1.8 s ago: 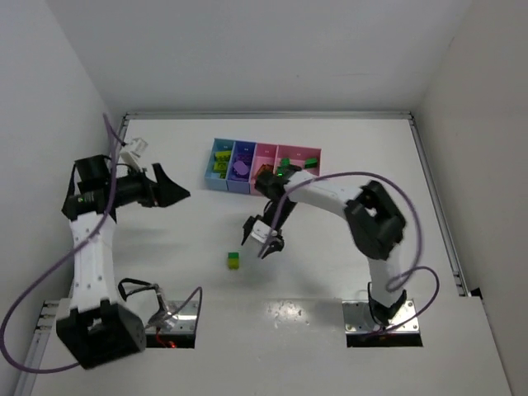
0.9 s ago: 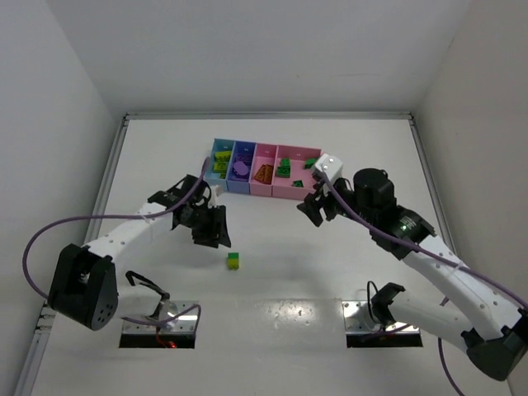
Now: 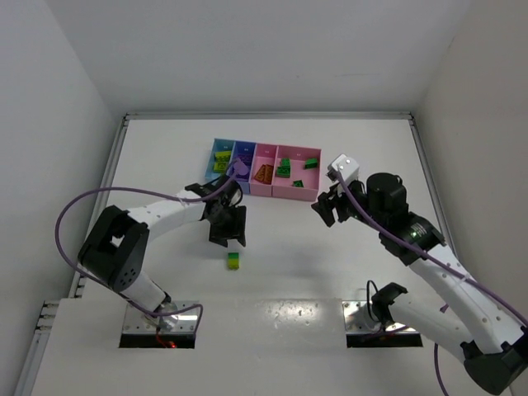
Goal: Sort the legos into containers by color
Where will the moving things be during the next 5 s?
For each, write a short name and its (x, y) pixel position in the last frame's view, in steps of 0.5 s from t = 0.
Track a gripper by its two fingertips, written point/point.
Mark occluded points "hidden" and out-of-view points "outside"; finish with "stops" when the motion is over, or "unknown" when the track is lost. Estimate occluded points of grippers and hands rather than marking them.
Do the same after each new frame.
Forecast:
dark green lego brick: (233, 257) (233, 257) (233, 257) (234, 257) (250, 202) (240, 172) (229, 171) stops
lime green lego brick: (233, 263) (233, 263) (233, 263) (235, 264) (253, 207) (246, 175) (235, 172) (234, 179) (234, 181) (234, 181) (245, 180)
robot's left gripper: (228, 246)/(245, 245) (230, 250)/(246, 250) (227, 255)/(242, 255) (231, 257)/(240, 257) (261, 199)/(270, 198) (227, 167)/(231, 160) (227, 171)/(229, 163) (226, 180)/(229, 172) stops
robot's right gripper: (313, 204)/(329, 188) (316, 205)/(333, 189) (317, 206)/(334, 191) (317, 208)/(333, 193) (301, 211)/(316, 196) (277, 189)/(289, 170) (247, 218)/(250, 192) (240, 197)/(248, 172) (234, 193)/(240, 170) (231, 187)/(234, 175) (239, 186)/(241, 177)

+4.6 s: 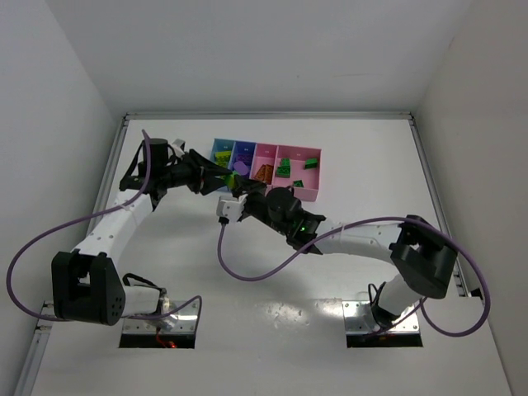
dark green lego brick: (228, 178) (227, 173) (225, 141) (282, 160) (283, 176) (281, 184) stops
lime green lego brick: (234, 181) (250, 180) hidden hidden hidden (263, 139) (220, 149) (222, 162) (216, 175) stops
robot's left gripper: (229, 181)/(231, 172) (224, 176)/(225, 167) (218, 143)/(223, 137) (278, 158)/(285, 156) (279, 162)/(300, 158) (159, 100)/(178, 89) (137, 150)/(157, 137) (133, 157)/(154, 144) (142, 157)/(164, 147) (172, 146)/(196, 144) (171, 147)/(196, 145)
robot's right gripper: (232, 183)/(234, 177) (245, 183)/(248, 174) (276, 181)/(281, 173) (324, 158)/(333, 153) (326, 149)/(334, 146) (258, 135)/(263, 133) (218, 147)/(223, 144) (219, 160)/(227, 156) (222, 149)/(241, 138) (322, 165)/(351, 153) (329, 174)/(358, 166)

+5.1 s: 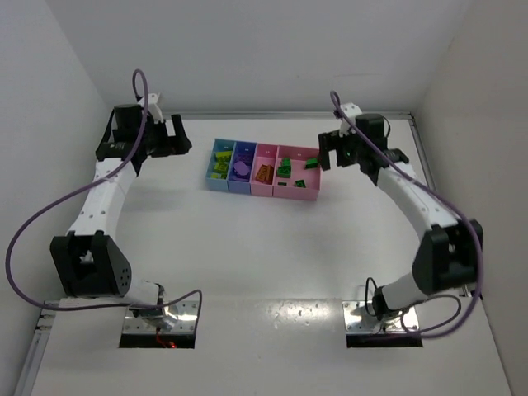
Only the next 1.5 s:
robot's left gripper: (163, 146)/(190, 144) (124, 158)/(155, 154) (130, 153)/(160, 150) (148, 146)/(177, 144)
robot's right gripper: (319, 159)/(346, 150) (267, 114)/(290, 104) (284, 126)/(308, 117) (343, 144)/(377, 136)

